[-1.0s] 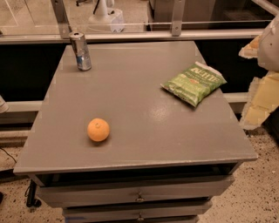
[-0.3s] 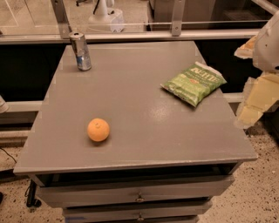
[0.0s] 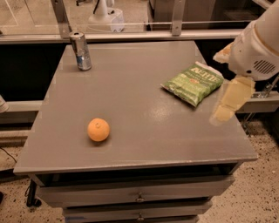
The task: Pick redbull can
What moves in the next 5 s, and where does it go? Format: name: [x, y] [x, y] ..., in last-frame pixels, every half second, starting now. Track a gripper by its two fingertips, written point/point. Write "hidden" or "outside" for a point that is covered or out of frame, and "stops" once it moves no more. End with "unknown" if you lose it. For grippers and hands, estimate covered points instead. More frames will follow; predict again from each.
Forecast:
robot gripper: [214, 122]/[215, 58] [168, 112]/[176, 61] [142, 102]/[157, 56] [127, 93]/[147, 50] [119, 88]/[140, 47] [101, 73]/[127, 40] [87, 65]/[116, 35] [76, 60]/[105, 33] [66, 59]/[94, 34] [65, 58]/[84, 39] [68, 52]/[78, 41]

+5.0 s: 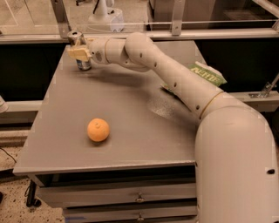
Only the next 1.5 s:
silver and blue Red Bull can: [80, 51] [85, 49] [91, 47] [95, 36]
robot gripper: [68, 52]/[78, 41] [74, 49]/[83, 39] [79, 47]/[88, 37] [83, 37]/[93, 27]

